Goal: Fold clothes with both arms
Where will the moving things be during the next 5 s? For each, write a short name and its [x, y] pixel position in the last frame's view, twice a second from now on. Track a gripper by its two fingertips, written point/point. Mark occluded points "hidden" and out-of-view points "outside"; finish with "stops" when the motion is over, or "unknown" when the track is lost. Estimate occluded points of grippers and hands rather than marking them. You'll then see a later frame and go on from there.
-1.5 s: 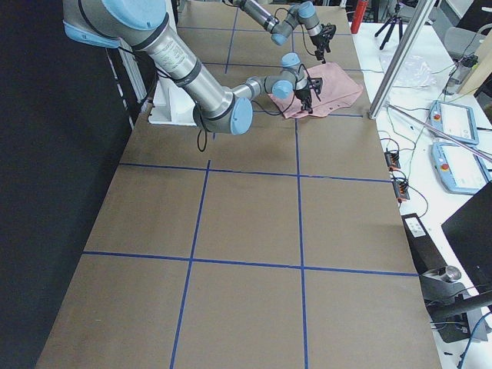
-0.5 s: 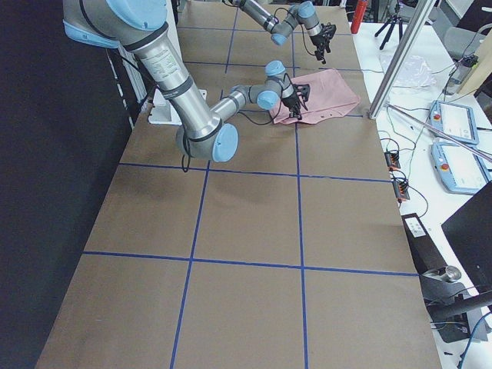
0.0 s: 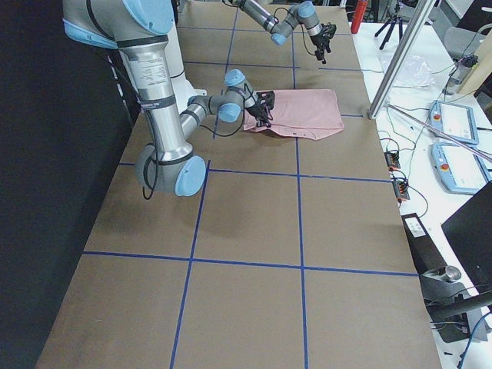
robot's left gripper: [329, 54]/[324, 65] [329, 54]/[325, 65] [318, 61]/[314, 69] [277, 68]/[275, 72] [245, 80]/[246, 84] [239, 88]/[241, 91] [240, 90]/[241, 93] [241, 92]/[242, 95] stops
robot's right gripper: [270, 127]/[270, 127] [260, 128]/[259, 133] [257, 117]/[257, 131] [255, 111]/[254, 126] [256, 111]/[255, 126] [256, 111]/[255, 126] [256, 111]/[255, 127] [256, 111]/[255, 127] [256, 112]/[255, 127] [257, 112]/[255, 128] [257, 117]/[253, 130]

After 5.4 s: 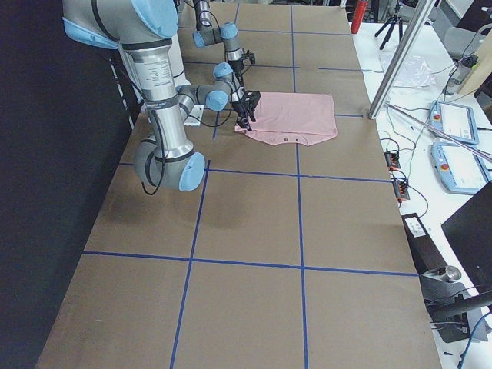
robot's right gripper: [254, 122]/[250, 131] [250, 125]/[247, 132] [249, 126]/[247, 132] [250, 126]/[247, 132] [249, 127]/[247, 133] [249, 129]/[247, 134] [249, 130]/[248, 132] [249, 131]/[249, 131] [250, 127]/[250, 127] stops

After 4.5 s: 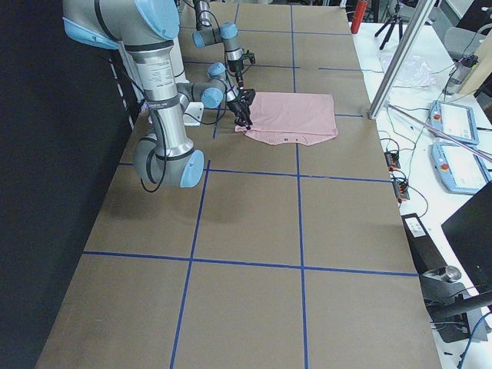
pink shirt: [288, 118] [288, 118] [288, 118] [286, 117] [283, 115] [279, 114] [274, 114] [268, 117] [264, 119] [267, 119] [269, 120]
robot's left gripper: [243, 94]/[243, 94] [243, 94]/[243, 94] [243, 94]/[243, 94] [243, 94]/[243, 94] [243, 94]/[243, 94] [240, 84]/[240, 84] [229, 57]/[229, 57] [238, 65]/[238, 65] [261, 78]/[261, 78] [273, 86]/[273, 86] [276, 90]/[276, 90]
robot's right gripper: [251, 126]/[250, 130] [250, 123]/[246, 133] [250, 126]/[246, 135] [250, 128]/[247, 134] [249, 131]/[249, 132] [248, 119]/[248, 120] [233, 97]/[233, 98] [240, 103]/[239, 104] [261, 113]/[261, 114] [278, 125]/[277, 125] [281, 124]/[280, 128]

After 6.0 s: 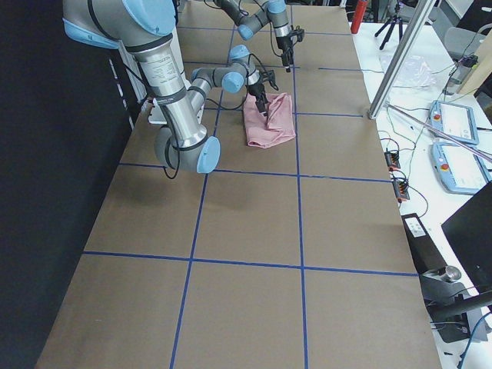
robot's left gripper: [292, 66]/[289, 73] [292, 66]/[289, 73] [292, 66]/[289, 73] [291, 66]/[288, 73] [291, 67]/[288, 74] [291, 67]/[288, 74] [291, 67]/[288, 74] [292, 66]/[289, 72] [304, 37]/[298, 44] outside/[303, 5] outside
robot's right gripper: [267, 105]/[267, 116] [265, 113]/[267, 123] [280, 120]/[282, 128] [303, 112]/[305, 120] [286, 102]/[288, 111] [267, 112]/[268, 122] [265, 119]/[266, 128] [279, 108]/[281, 119] [303, 116]/[309, 130] [309, 165]/[319, 184] [285, 211]/[291, 234]

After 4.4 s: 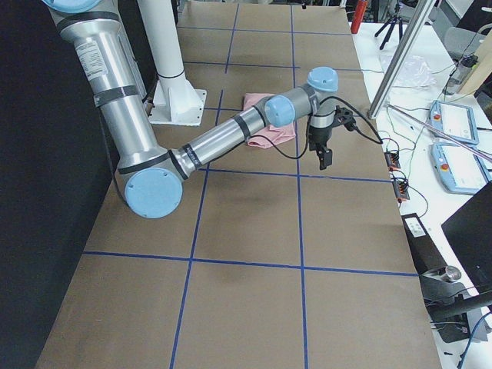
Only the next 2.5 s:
robot's left gripper: [312, 2]/[304, 12] outside outside outside/[270, 1] stops
robot's right gripper: [312, 151]/[321, 169] [288, 207]/[295, 229] [274, 223]/[276, 249] [261, 236]/[260, 262] [258, 239]/[257, 266] [255, 245]/[253, 271]

